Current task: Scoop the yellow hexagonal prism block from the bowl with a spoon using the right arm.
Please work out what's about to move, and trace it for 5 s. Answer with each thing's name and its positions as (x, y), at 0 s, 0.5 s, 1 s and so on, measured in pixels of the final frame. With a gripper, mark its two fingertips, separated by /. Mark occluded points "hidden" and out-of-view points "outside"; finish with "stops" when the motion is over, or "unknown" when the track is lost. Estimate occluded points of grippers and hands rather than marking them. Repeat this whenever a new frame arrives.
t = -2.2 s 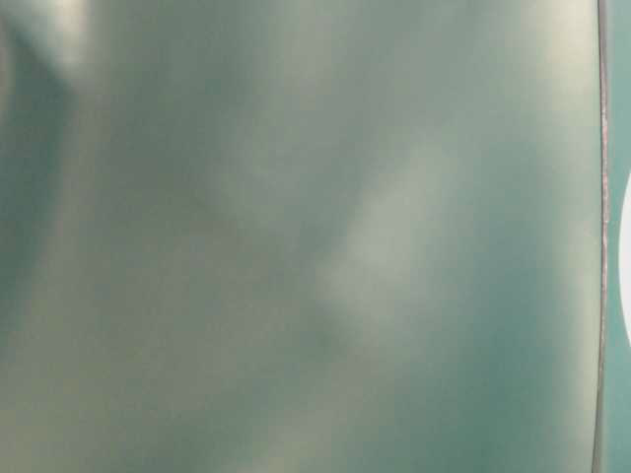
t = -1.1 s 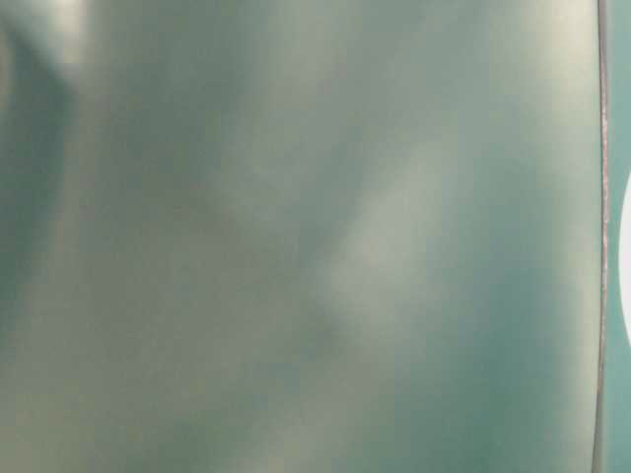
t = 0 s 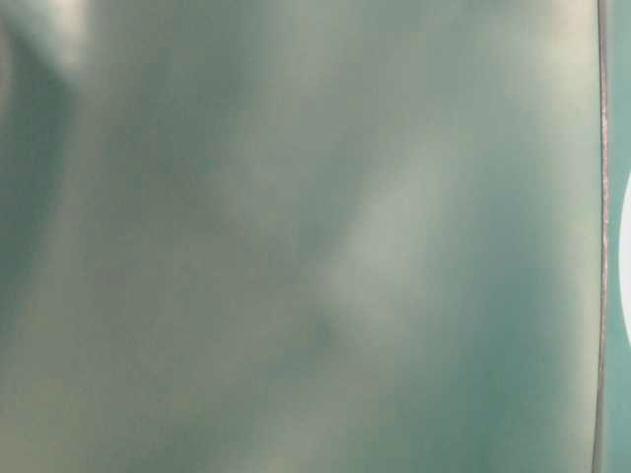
red plastic spoon: hidden hidden hidden hidden hidden hidden hidden hidden hidden (619, 78) (619, 120)
robot's right gripper: outside outside outside outside outside outside outside outside outside (577, 38)/(579, 45) (586, 99)/(580, 100)

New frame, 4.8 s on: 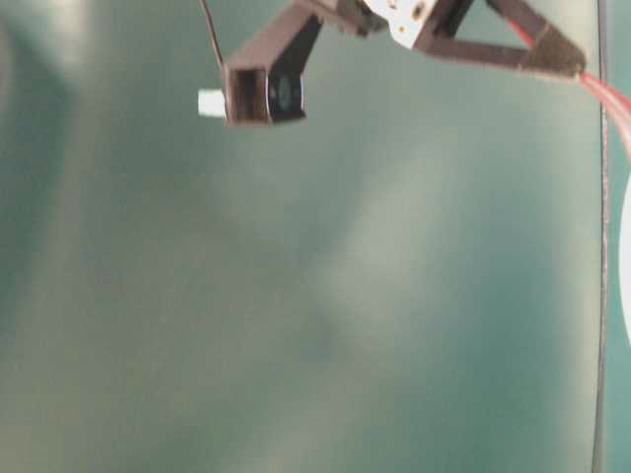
red plastic spoon: (614, 105) (625, 139) (629, 126) (629, 136) (629, 175) (629, 224) (629, 247) (621, 269) (613, 291) (465, 284) (367, 255)
yellow hexagonal prism block: hidden hidden hidden hidden hidden hidden hidden hidden (626, 364) (460, 324) (355, 278)
robot's right gripper: (571, 76)/(570, 77) (599, 121)/(589, 121) outside/(627, 118) outside outside outside/(620, 233) (617, 260)/(603, 248) (609, 269)/(596, 256) (553, 258)/(547, 246) (427, 228)/(434, 221) (317, 171)/(335, 170)

